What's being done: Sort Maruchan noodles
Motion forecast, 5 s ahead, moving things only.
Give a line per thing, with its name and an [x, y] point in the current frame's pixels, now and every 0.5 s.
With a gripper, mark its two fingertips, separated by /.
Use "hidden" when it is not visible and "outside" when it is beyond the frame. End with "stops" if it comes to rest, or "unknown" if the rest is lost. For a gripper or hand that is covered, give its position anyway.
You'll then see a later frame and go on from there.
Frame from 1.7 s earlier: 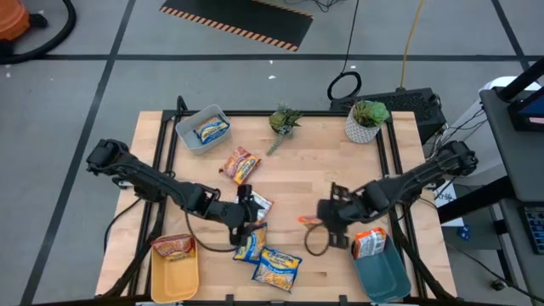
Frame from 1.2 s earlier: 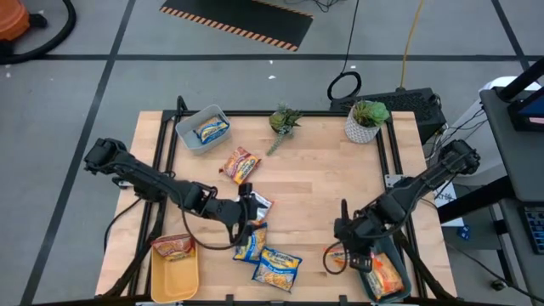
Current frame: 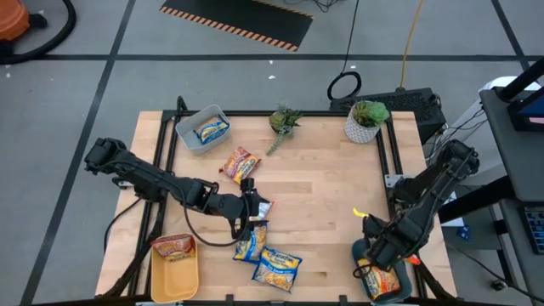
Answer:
orange noodle packet: [402, 257] [398, 262] [394, 264] [388, 266] [384, 266] [383, 264] [380, 266] [375, 268] [378, 268] [381, 268] [384, 268]
robot's right gripper: [390, 245]/[394, 239] [388, 250]/[392, 243] [384, 259]/[389, 249] [381, 283]/[386, 272] [395, 271]/[399, 265] [399, 267]/[404, 261] [388, 284]/[395, 273] [369, 279]/[375, 268] [360, 282]/[363, 276] [367, 282]/[370, 279] [337, 260]/[339, 256]

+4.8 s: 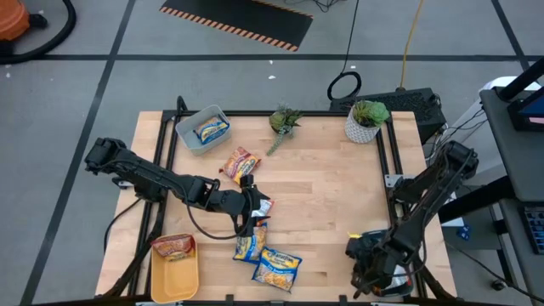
blue noodle packet: [277, 269] [277, 269] [277, 269] [276, 269] [277, 267] [280, 250] [283, 217] [287, 201] [290, 193] stops
robot's left gripper: [270, 198]/[270, 216] [262, 202]/[263, 219] [256, 212]/[257, 228] [256, 212]/[257, 228] [257, 211]/[257, 228] [264, 210]/[265, 227] [273, 196]/[276, 213] [276, 192]/[280, 209] [281, 182]/[287, 199] [287, 184]/[293, 200] [288, 186]/[292, 197]
robot's right gripper: [353, 274]/[354, 270] [318, 253]/[319, 248] [307, 268]/[304, 254] [300, 265]/[298, 252] [296, 255]/[296, 254] [295, 234]/[295, 234] [298, 202]/[298, 202] [298, 189]/[298, 189] [300, 179]/[300, 179] stops

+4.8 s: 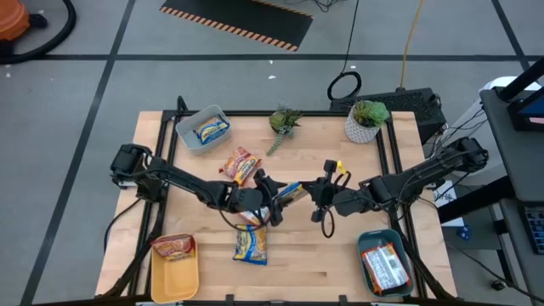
blue noodle packet: [291, 193] [292, 193] [292, 193] [293, 193] [292, 192] [282, 180] [256, 145] [227, 116] [217, 115] [212, 118] [208, 120]
robot's left gripper: [287, 184]/[293, 199] [289, 189]/[291, 195] [289, 190]/[291, 196] [289, 191]/[291, 196] [285, 188]/[286, 194] [281, 183]/[281, 186] [250, 143]/[251, 145] [223, 112]/[224, 115] [216, 113]/[218, 115] [207, 116]/[208, 118] [202, 115]/[209, 123]
robot's right gripper: [299, 181]/[299, 181] [299, 182]/[299, 182] [299, 182]/[299, 182] [300, 184]/[302, 179] [312, 195]/[314, 188] [313, 197]/[314, 189] [314, 197]/[315, 189] [315, 200]/[316, 192] [317, 204]/[318, 196] stops

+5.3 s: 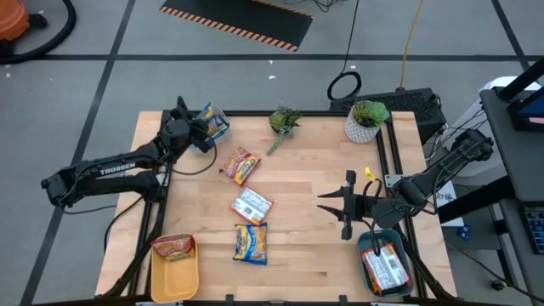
blue noodle packet: [212, 131] [212, 131] [216, 131] [221, 130] stops
gray bin: [203, 129] [203, 129] [208, 129] [213, 129] stops
robot's left gripper: [202, 111]/[208, 119] [199, 117]/[204, 121] [183, 118]/[188, 120] [196, 123]/[200, 126] [201, 120]/[206, 123] [213, 128]/[217, 132] [222, 146]/[225, 151] [225, 151]/[228, 155] [233, 165]/[236, 170] [233, 165]/[236, 170] [226, 161]/[230, 165]
robot's right gripper: [317, 204]/[318, 196] [317, 204]/[318, 196] [317, 203]/[318, 195] [317, 203]/[318, 195] [317, 203]/[318, 195] [312, 196]/[313, 188] [301, 184]/[303, 177] [289, 180]/[291, 173] [288, 167]/[290, 161] stops

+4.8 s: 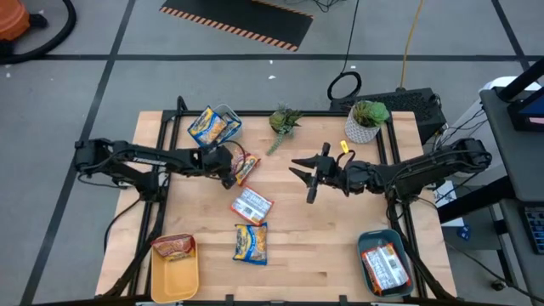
blue noodle packet: [207, 128] [207, 128] [205, 124] [203, 121] [201, 118] [194, 122] [183, 130] [183, 133] [185, 135] stops
blue noodle packet: [224, 130] [224, 129] [220, 128] [217, 127] [214, 126] [205, 124] [191, 125] [191, 128] [195, 130] [198, 133] [198, 135]
gray bin: [216, 129] [216, 128] [213, 127] [210, 125] [207, 123] [201, 124] [190, 127] [189, 130] [191, 133] [193, 135] [193, 137]
robot's left gripper: [227, 163]/[231, 167] [233, 159]/[237, 163] [231, 149]/[235, 153] [217, 145]/[221, 148] [214, 143]/[218, 146] [228, 134]/[232, 137] [217, 132]/[221, 136] [213, 145]/[216, 149] [207, 151]/[211, 155] [222, 153]/[226, 157] [222, 165]/[225, 170]
robot's right gripper: [289, 168]/[291, 161] [289, 169]/[292, 162] [289, 167]/[292, 161] [290, 172]/[292, 166] [290, 172]/[292, 166] [290, 171]/[292, 165] [290, 171]/[293, 166] [290, 172]/[293, 166] [289, 170]/[291, 164] [286, 168]/[288, 163] [267, 170]/[270, 164]

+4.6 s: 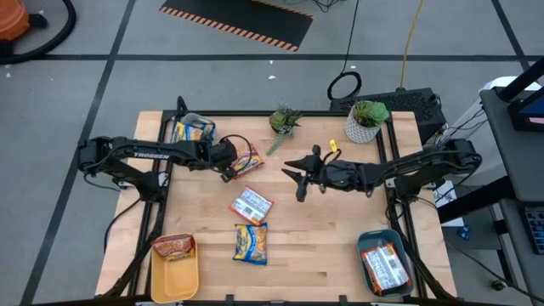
red noodle packet: [244, 161] [243, 161] [243, 161] [242, 161] [241, 161] [241, 162] [246, 163] [257, 178] [267, 192] [269, 203] [266, 205]
robot's left gripper: [225, 153]/[228, 158] [222, 167]/[225, 172] [218, 178]/[221, 183] [218, 181]/[221, 186] [221, 181]/[223, 186] [221, 174]/[224, 179] [221, 168]/[225, 174] [232, 176]/[235, 182] [239, 183]/[242, 194] [240, 180]/[244, 198] [239, 180]/[240, 199]
robot's right gripper: [282, 169]/[285, 163] [266, 169]/[269, 163] [262, 169]/[265, 159] [261, 167]/[265, 157] [260, 166]/[263, 158] [260, 164]/[260, 164] [258, 160]/[258, 160] [258, 162]/[258, 162] [263, 184]/[263, 184] [268, 198]/[268, 198] [268, 202]/[268, 202]

